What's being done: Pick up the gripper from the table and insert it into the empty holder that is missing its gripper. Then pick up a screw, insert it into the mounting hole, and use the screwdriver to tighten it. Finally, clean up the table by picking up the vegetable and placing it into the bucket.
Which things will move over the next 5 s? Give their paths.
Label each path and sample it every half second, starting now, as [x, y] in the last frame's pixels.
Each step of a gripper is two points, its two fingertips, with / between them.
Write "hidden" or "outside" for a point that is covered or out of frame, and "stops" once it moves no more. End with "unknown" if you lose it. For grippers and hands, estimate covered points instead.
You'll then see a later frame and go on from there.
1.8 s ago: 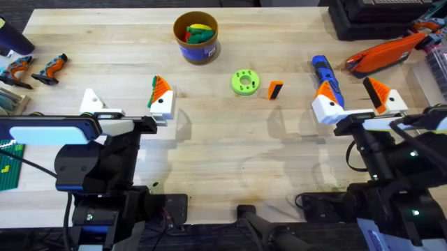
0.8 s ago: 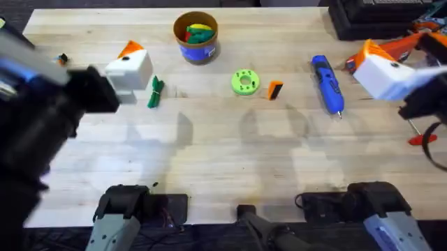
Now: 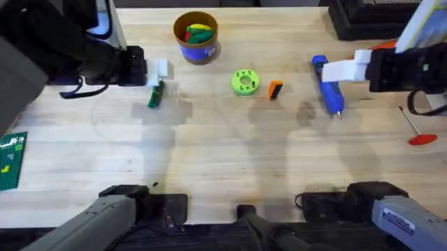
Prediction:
left gripper: [96, 73]/[165, 70] [98, 74]/[166, 78] [110, 70]/[163, 82] [121, 75]/[159, 87] [131, 79]/[155, 92] [127, 68]/[148, 81] [112, 47]/[138, 58] [101, 49]/[149, 56] [92, 47]/[160, 55] [89, 23]/[162, 27] [83, 10]/[168, 9]

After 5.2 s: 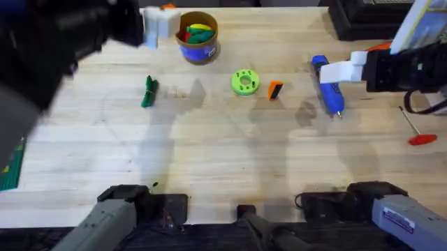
left gripper: [80, 8]/[172, 5] [83, 33]/[174, 41] [89, 57]/[177, 64] [136, 76]/[204, 98] [173, 93]/[224, 136] [181, 98]/[228, 145] stops
right gripper: [327, 73]/[388, 71] [327, 73]/[388, 71] [327, 73]/[388, 71] [327, 73]/[388, 71] [327, 73]/[388, 71] [327, 73]/[388, 71] [327, 73]/[388, 71] [327, 72]/[388, 70] [325, 69]/[385, 67] [299, 65]/[353, 64] [268, 76]/[313, 74]

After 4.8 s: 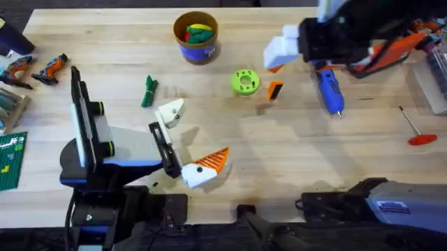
orange and black gripper finger: [275, 90] [275, 90] [275, 90] [275, 90] [274, 90] [275, 84] [258, 56] [226, 47] [215, 67] [219, 94] [217, 113]
right gripper: [271, 73]/[318, 70] [263, 81]/[305, 79] [262, 87]/[299, 84] [261, 92]/[292, 88] [268, 92]/[283, 90] [273, 86]/[281, 85] [255, 58]/[264, 59] [223, 49]/[233, 54] [213, 68]/[222, 75] [218, 94]/[226, 102] [218, 112]/[226, 119]

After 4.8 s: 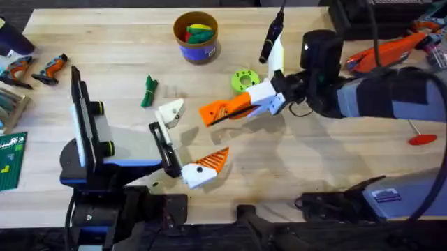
orange and black gripper finger: [221, 112] [212, 113] [204, 114] [199, 114] [199, 112] [191, 113] [187, 112] stops
right gripper: [221, 112]/[229, 119] [213, 112]/[221, 119] [205, 112]/[213, 119] [199, 112]/[208, 118] [198, 110]/[206, 117] [191, 113]/[200, 119] [189, 110]/[197, 117] [184, 112]/[193, 118] [180, 102]/[192, 121] [214, 68]/[225, 91] [241, 79]/[273, 76]

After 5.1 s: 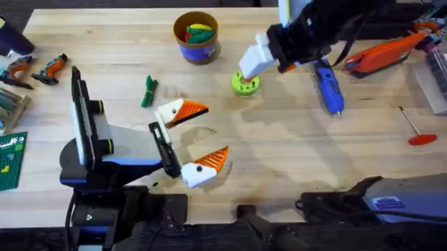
right gripper: [246, 82]/[282, 73] [244, 86]/[276, 74] [242, 91]/[270, 79] [241, 89]/[269, 78] [243, 89]/[266, 80] [243, 89]/[262, 82] [243, 89]/[258, 83] [245, 88]/[256, 83] [248, 87]/[255, 84] [239, 85]/[244, 83] [220, 83]/[227, 81]

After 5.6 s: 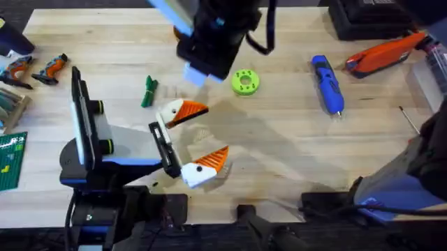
right gripper: [198, 82]/[205, 79] [181, 100]/[189, 97] [174, 108]/[182, 106] [174, 111]/[181, 109] [173, 112]/[181, 110] [173, 113]/[180, 111] stops

